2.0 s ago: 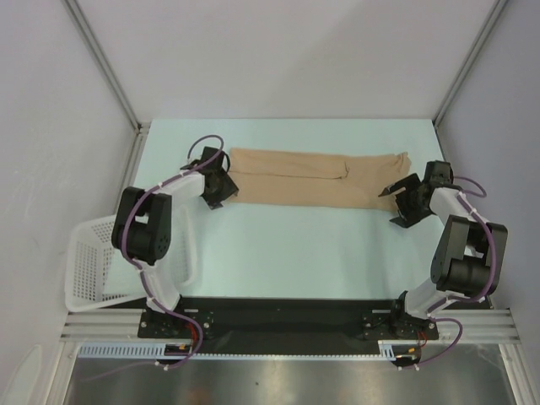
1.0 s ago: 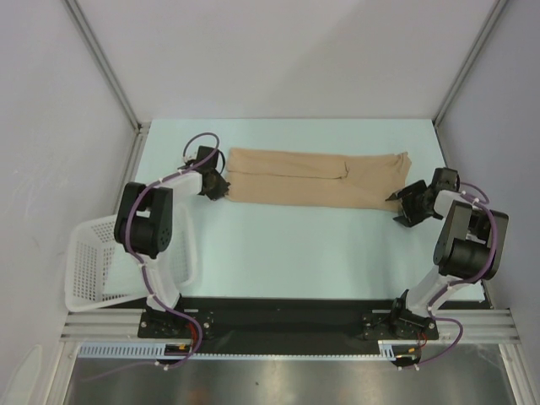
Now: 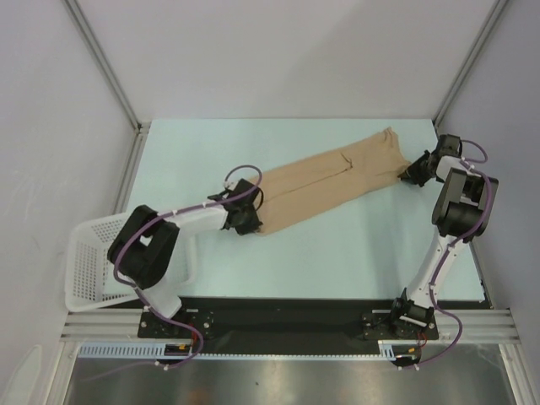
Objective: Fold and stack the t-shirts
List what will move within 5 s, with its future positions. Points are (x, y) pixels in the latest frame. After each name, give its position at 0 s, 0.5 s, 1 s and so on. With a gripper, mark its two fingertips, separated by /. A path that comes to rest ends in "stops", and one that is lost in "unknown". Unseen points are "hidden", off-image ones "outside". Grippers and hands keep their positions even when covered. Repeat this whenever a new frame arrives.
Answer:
tan t-shirt: (327, 181) (328, 195) (321, 201) (321, 201) (317, 203) (314, 204) stops
robot's left gripper: (257, 230)/(257, 230) (289, 267)/(290, 266) (260, 232)/(283, 231) (240, 219)/(258, 219) (243, 234)/(253, 235) (249, 242)/(249, 242) (266, 275)/(266, 275) (273, 278)/(287, 277) (248, 270)/(268, 268) (254, 267)/(269, 266) (257, 273)/(269, 273)
robot's right gripper: (400, 177)/(400, 178) (387, 158)/(389, 160) (381, 151)/(391, 163) (382, 157)/(394, 171) (380, 158)/(390, 169) (376, 155)/(376, 156) (338, 147)/(341, 148) (356, 152)/(372, 164) (343, 210)/(362, 220) (330, 268)/(343, 276) (330, 276)/(342, 283)

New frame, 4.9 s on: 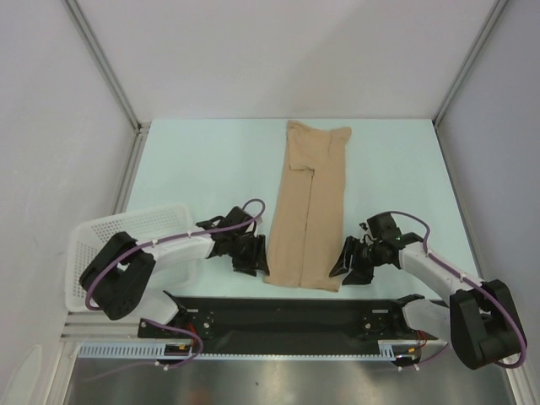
tan t-shirt: (311, 208) (311, 208) (311, 208) (312, 191) (313, 178) stops
robot's left gripper: (256, 273)/(268, 273) (262, 273)/(270, 272) (266, 273)/(266, 273) (283, 216)/(283, 216) (289, 175)/(289, 175) (289, 174)/(289, 174) (273, 171)/(288, 165) (259, 189)/(279, 186) (261, 207)/(276, 204) (270, 208)/(283, 206) (279, 214)/(279, 214)
robot's right gripper: (330, 275)/(342, 282) (329, 281)/(337, 287) (330, 284)/(333, 286) (335, 225)/(335, 225) (336, 184)/(336, 184) (339, 184)/(339, 184) (345, 165)/(352, 171) (348, 189)/(365, 199) (342, 218)/(351, 223) (340, 219)/(347, 223) (343, 222)/(343, 222)

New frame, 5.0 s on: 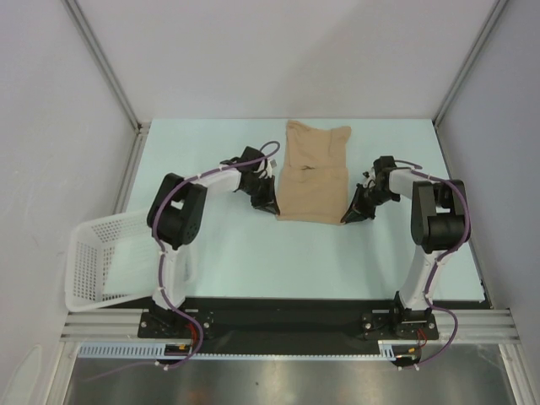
tan t-shirt: (314, 175) (314, 205) (314, 213) stops
robot's left gripper: (279, 214)/(279, 214) (277, 250)/(277, 250) (266, 245)/(284, 246) (272, 220)/(284, 220) (266, 202)/(285, 203) (270, 167)/(286, 163) (275, 171)/(287, 167) (281, 170)/(281, 170) (272, 166)/(286, 162) (251, 188)/(269, 185) (262, 259)/(274, 250)
robot's right gripper: (343, 222)/(343, 222) (350, 255)/(350, 255) (350, 234)/(367, 243) (343, 210)/(354, 216) (343, 190)/(359, 197) (336, 163)/(348, 171) (336, 159)/(344, 166) (343, 163)/(343, 163) (341, 150)/(351, 161) (363, 196)/(382, 210) (359, 235)/(369, 249)

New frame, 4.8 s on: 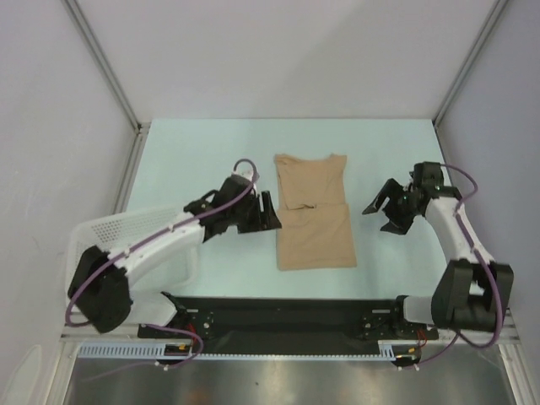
tan t-shirt: (314, 214) (314, 214) (314, 214) (314, 214) (314, 214) (314, 214) (314, 214) (313, 218) (311, 228) (311, 206) (311, 196)
robot's left gripper: (261, 226)/(279, 223) (269, 258)/(277, 249) (275, 268)/(282, 255) (282, 271)/(286, 261) (282, 271)/(286, 263) (283, 271)/(285, 265) (282, 267)/(282, 267) (281, 270)/(281, 270) (277, 281)/(277, 281) (274, 205)/(274, 205) (280, 170)/(280, 170)
robot's right gripper: (364, 213)/(381, 228) (355, 243)/(363, 258) (351, 252)/(359, 268) (348, 253)/(356, 267) (348, 258)/(355, 270) (349, 256)/(354, 267) (351, 263)/(351, 263) (351, 266)/(351, 266) (352, 275)/(352, 275) (349, 209)/(349, 209) (346, 171)/(346, 171)

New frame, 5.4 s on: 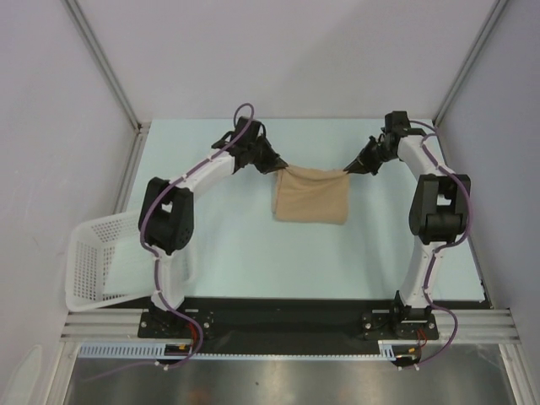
tan t-shirt: (311, 195) (310, 193) (310, 192) (311, 191) (314, 189) (358, 167) (398, 150) (404, 144) stops
robot's left gripper: (286, 165)/(286, 165) (276, 152)/(289, 143) (257, 158)/(278, 154) (243, 199)/(264, 200) (230, 206)/(251, 204) (232, 217)/(252, 216) (237, 230)/(257, 231) (237, 230)/(256, 232) (237, 223)/(257, 225) (223, 233)/(245, 230) (231, 254)/(241, 247)
robot's right gripper: (346, 172)/(346, 172) (345, 152)/(356, 166) (343, 164)/(361, 176) (337, 174)/(353, 183) (338, 179)/(338, 179) (384, 154)/(384, 154) (421, 137)/(421, 137) (426, 129)/(427, 129) (417, 116)/(442, 112) (347, 161)/(375, 167) (345, 243)/(362, 256)

